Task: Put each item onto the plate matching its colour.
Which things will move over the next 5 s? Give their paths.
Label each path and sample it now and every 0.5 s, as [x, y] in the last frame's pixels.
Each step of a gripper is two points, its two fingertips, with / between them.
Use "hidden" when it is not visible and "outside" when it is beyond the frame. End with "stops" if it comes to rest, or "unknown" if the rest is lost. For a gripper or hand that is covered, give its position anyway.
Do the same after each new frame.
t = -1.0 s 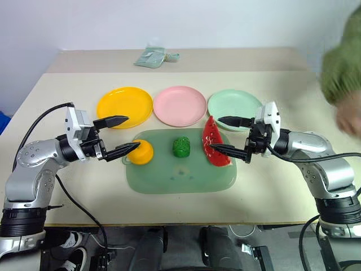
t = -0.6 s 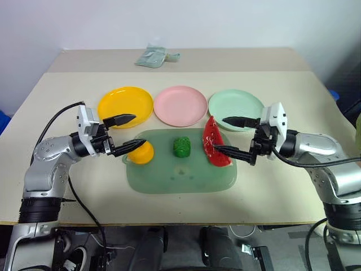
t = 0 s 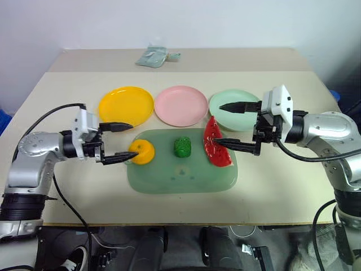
orange fruit: [140, 152] [140, 148] [142, 143] [125, 89] [129, 104] [127, 104] [128, 104] [130, 104] [132, 104] [131, 104] [127, 104]
bumpy green vegetable: [182, 147] [182, 147] [182, 147] [182, 147] [181, 147] [178, 147] [178, 142] [175, 118] [172, 94] [199, 80] [215, 111]
left gripper: [134, 126]/[139, 153] [144, 134]/[149, 159] [144, 132]/[151, 152] [119, 80]/[136, 85] [128, 90]/[142, 94] [153, 94]/[164, 117] [149, 121]/[154, 147] [145, 121]/[152, 148] [142, 121]/[150, 149] [139, 117]/[148, 144] [138, 115]/[148, 142]
right gripper: [219, 107]/[212, 139] [215, 112]/[208, 145] [214, 105]/[206, 137] [211, 78]/[195, 108] [212, 86]/[197, 115] [205, 92]/[192, 120] [178, 108]/[170, 136] [177, 93]/[168, 118] [176, 78]/[166, 99] [203, 69]/[192, 81] [221, 100]/[212, 103]

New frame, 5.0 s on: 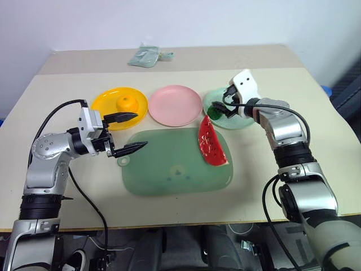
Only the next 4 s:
red watermelon slice: [210, 143] [210, 143] [210, 143] [207, 140] [201, 135] [195, 130] [173, 103] [168, 101] [171, 106]
left gripper: [138, 115]/[148, 142] [140, 116]/[149, 143] [141, 117]/[150, 145] [142, 117]/[151, 144] [142, 115]/[152, 143] [142, 114]/[152, 141] [131, 103]/[148, 125] [127, 99]/[145, 120] [130, 110]/[142, 134]
right gripper: [221, 100]/[212, 103] [223, 108]/[209, 114] [225, 115]/[207, 124] [218, 120]/[202, 129] [211, 121]/[198, 129] [203, 122]/[194, 129] [182, 98]/[174, 104] [186, 82]/[170, 92] [215, 102]/[205, 121]

